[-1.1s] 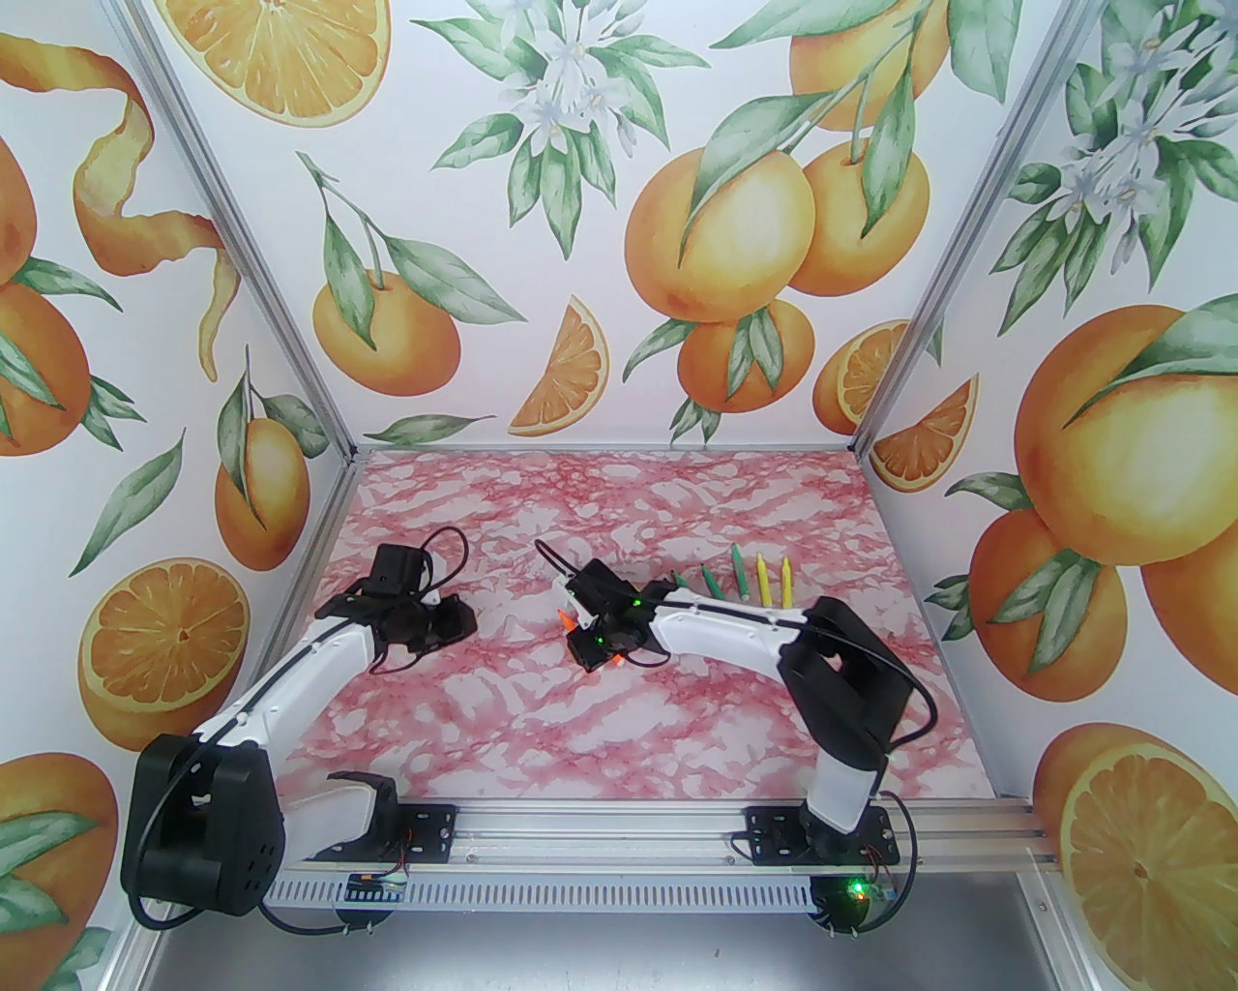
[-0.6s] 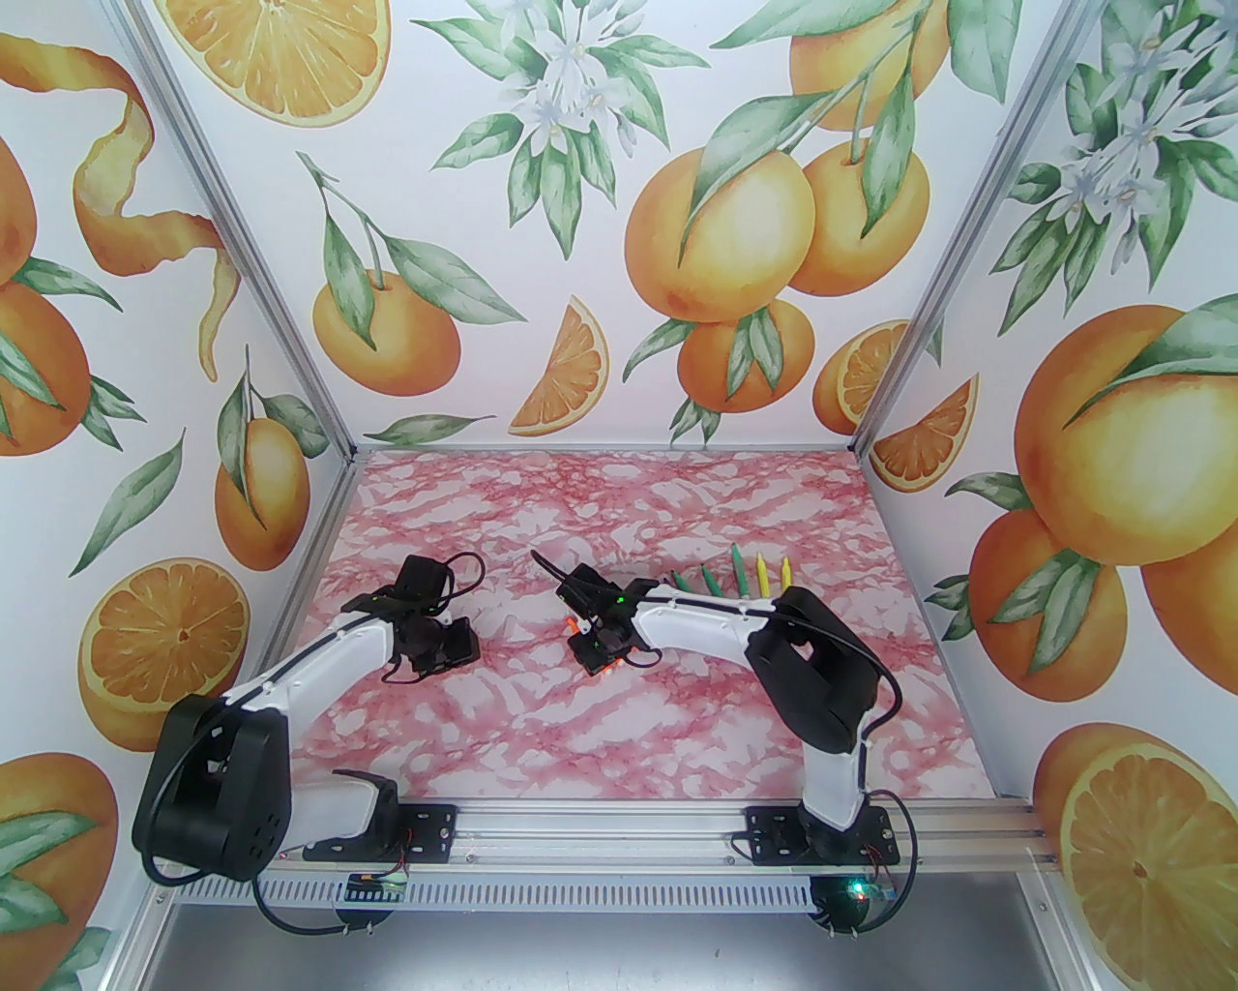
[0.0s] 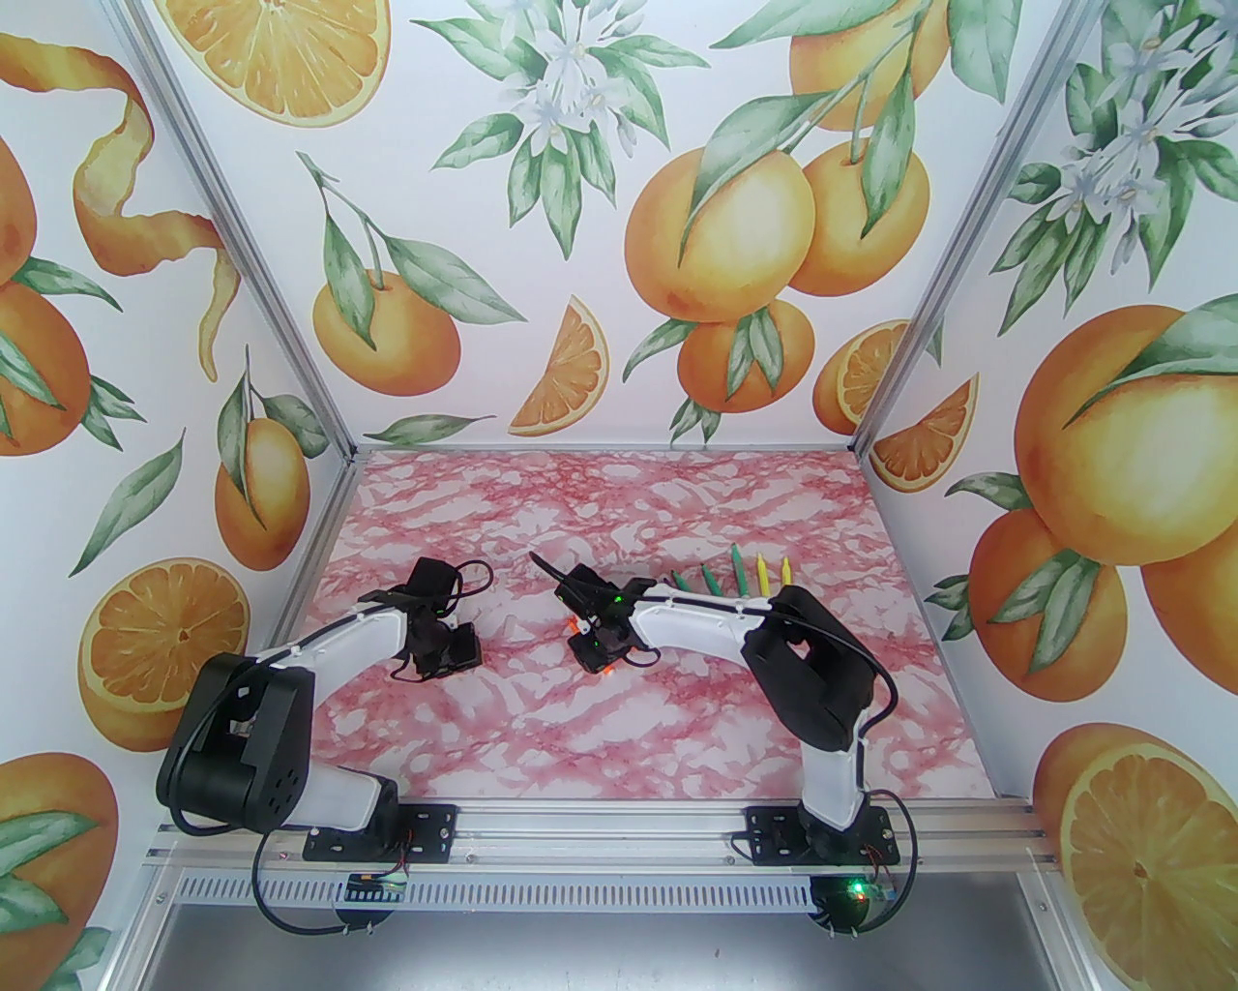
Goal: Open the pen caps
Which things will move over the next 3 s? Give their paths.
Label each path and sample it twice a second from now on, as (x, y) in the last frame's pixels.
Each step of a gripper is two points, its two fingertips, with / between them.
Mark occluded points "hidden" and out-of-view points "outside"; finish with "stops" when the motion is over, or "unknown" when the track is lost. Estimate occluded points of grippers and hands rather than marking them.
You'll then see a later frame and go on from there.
left gripper: (478, 664)/(478, 656) (480, 664)/(480, 654) (486, 658)/(484, 645) (469, 594)/(445, 588) (426, 536)/(349, 548) (441, 554)/(362, 559) (455, 552)/(377, 554)
right gripper: (584, 646)/(592, 656) (582, 646)/(592, 658) (596, 625)/(605, 643) (662, 582)/(691, 598) (733, 558)/(814, 563) (768, 557)/(849, 573) (751, 554)/(830, 569)

